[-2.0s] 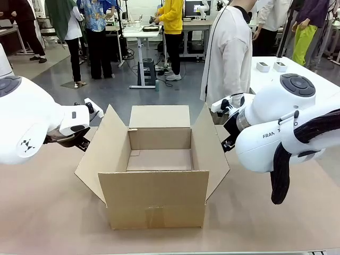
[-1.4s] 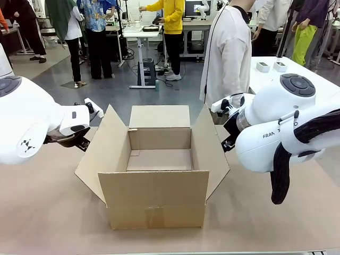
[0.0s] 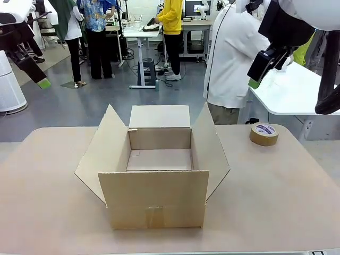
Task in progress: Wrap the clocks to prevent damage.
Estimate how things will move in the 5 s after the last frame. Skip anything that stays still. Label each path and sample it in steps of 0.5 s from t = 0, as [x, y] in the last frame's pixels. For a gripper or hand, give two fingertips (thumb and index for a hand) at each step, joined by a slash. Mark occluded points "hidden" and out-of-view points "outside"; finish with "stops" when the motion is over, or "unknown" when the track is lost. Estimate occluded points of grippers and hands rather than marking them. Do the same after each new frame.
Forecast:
small white clock: hidden hidden [270, 70] [295, 83] [293, 85] stops
small white clock: [280, 67] [282, 66] [286, 68] [300, 82] [303, 85] stops
hand on the left: outside outside [268, 69]/[274, 69] [301, 82]/[305, 85] [320, 87]/[322, 92] [334, 95]/[337, 99] [335, 92]/[339, 96] [322, 84]/[325, 88] [292, 92]/[291, 97] [277, 94]/[275, 99] [287, 87]/[289, 91]
hand on the right: [285, 64]/[290, 64] [286, 63]/[290, 65] [286, 63]/[291, 66] outside outside outside outside [292, 66]/[299, 64] outside outside outside
robot's left gripper: [46, 86]/[30, 67] [49, 87]/[37, 70] [27, 76]/[32, 64] outside/[3, 67] outside/[8, 72] [2, 79]/[4, 78] [1, 82]/[3, 81] [0, 82]/[0, 82] [20, 78]/[20, 78] [69, 91]/[69, 91] [98, 108]/[98, 108]
robot's right gripper: [275, 68]/[253, 86] [274, 65]/[254, 81] [282, 58]/[274, 63] [291, 74]/[294, 78] [293, 73]/[292, 80] [290, 76]/[290, 81] [286, 79]/[286, 83] [285, 83]/[285, 84] [257, 86]/[257, 86] [204, 104]/[204, 104] [192, 114]/[192, 114]

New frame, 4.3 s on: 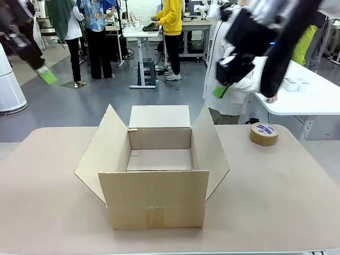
hand on the left: [274, 97]/[270, 102] [283, 90]/[283, 94] [293, 83]/[297, 86] [299, 79]/[306, 82] [293, 83]/[297, 91] [290, 84]/[293, 92] [293, 79]/[298, 82] [295, 76]/[301, 75] [292, 85]/[298, 88] stops
hand on the right: outside outside outside [275, 73]/[280, 72] [286, 78]/[291, 76] [292, 81]/[299, 79] outside outside outside outside outside
robot's left gripper: [51, 80]/[51, 80] [91, 107]/[91, 107] [97, 108]/[97, 108] [101, 112]/[101, 112] [114, 119]/[114, 119] [114, 138]/[114, 138] [102, 143]/[102, 143] [98, 148]/[98, 148] [101, 158]/[101, 158] [104, 158]/[104, 158] [104, 158]/[104, 158]
robot's right gripper: [220, 95]/[219, 95] [192, 113]/[192, 113] [191, 113]/[191, 113] [190, 115]/[190, 115] [186, 127]/[185, 127] [196, 138]/[195, 138] [213, 143]/[213, 143] [219, 155]/[218, 155] [219, 163]/[219, 163] [219, 166]/[218, 166] [218, 166]/[218, 166]

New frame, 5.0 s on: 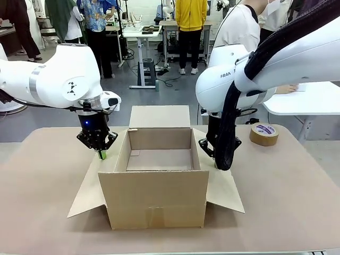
small white clock: hidden hidden hidden hidden hidden hidden [188, 94] [160, 106] [154, 149] [154, 160] [154, 161]
small white clock: [301, 86] [300, 87] [300, 87] hidden hidden hidden hidden [172, 108] [171, 149] [172, 160] [173, 161]
clear bubble wrap sheet: [294, 86] [292, 86] [292, 86] hidden hidden hidden [199, 94] [169, 105] [162, 148] [159, 157] [156, 156]
hand on the left: [293, 86]/[297, 89] [292, 86]/[296, 89] [292, 86]/[297, 89] outside outside outside [188, 81]/[184, 89] [157, 87]/[149, 99] [152, 132]/[141, 149] [143, 136]/[136, 150] [132, 127]/[129, 135]
hand on the right: outside outside outside outside outside outside outside [177, 89]/[184, 101] [170, 133]/[184, 148] outside outside

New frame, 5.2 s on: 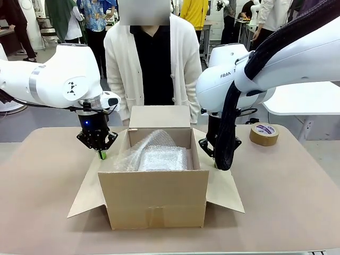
hand on the left: [128, 124]/[126, 130] outside outside [131, 112]/[129, 117] [132, 96]/[127, 101] [136, 118]/[129, 124] [137, 164]/[124, 173] [144, 152]/[135, 165] [142, 115]/[139, 123] outside outside
hand on the right: outside outside outside [188, 113]/[190, 121] [183, 109]/[183, 116] [165, 127]/[167, 136] [164, 127]/[168, 137] [161, 130]/[176, 144] [163, 150]/[180, 168] [163, 154]/[181, 172] [164, 154]/[182, 171]
robot's left gripper: [104, 158]/[104, 158] [104, 158]/[104, 158] [89, 138]/[89, 138] [41, 119]/[41, 119] [42, 126]/[42, 126] stops
robot's right gripper: [218, 166]/[218, 166] [218, 166]/[218, 166] [242, 144]/[242, 144] [298, 123]/[298, 123] [303, 132]/[303, 132] [299, 137]/[299, 137] stops

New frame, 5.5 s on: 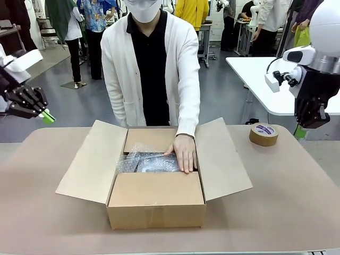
robot's left gripper: [53, 123]/[53, 123] [50, 146]/[50, 146] [48, 160]/[48, 160] [47, 158]/[47, 158] [61, 160]/[61, 160] [70, 174]/[70, 174] [84, 165]/[84, 165] [97, 163]/[97, 163] [107, 146]/[107, 146] [119, 158]/[119, 158] [129, 162]/[129, 162]

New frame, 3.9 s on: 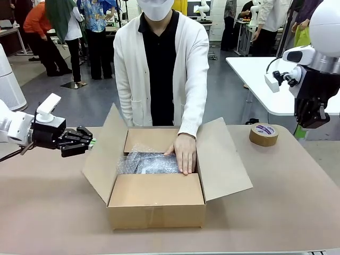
hand on the right: [164, 154]/[181, 172] [166, 155]/[180, 172] [168, 157]/[180, 172] [171, 152]/[181, 165] [177, 125]/[184, 130] [181, 108]/[185, 109] outside outside outside outside outside
robot's left gripper: [104, 148]/[104, 148] [117, 155]/[117, 155] [127, 161]/[127, 161] [132, 166]/[132, 165] stops
robot's right gripper: [300, 136]/[300, 136] [300, 136]/[300, 136] [300, 136]/[300, 136] [300, 136]/[300, 136] [300, 136]/[300, 136] [300, 136]/[300, 136] [300, 136]/[300, 136] [295, 136]/[295, 136] [273, 147]/[273, 147] [269, 149]/[269, 149] [256, 156]/[256, 157]

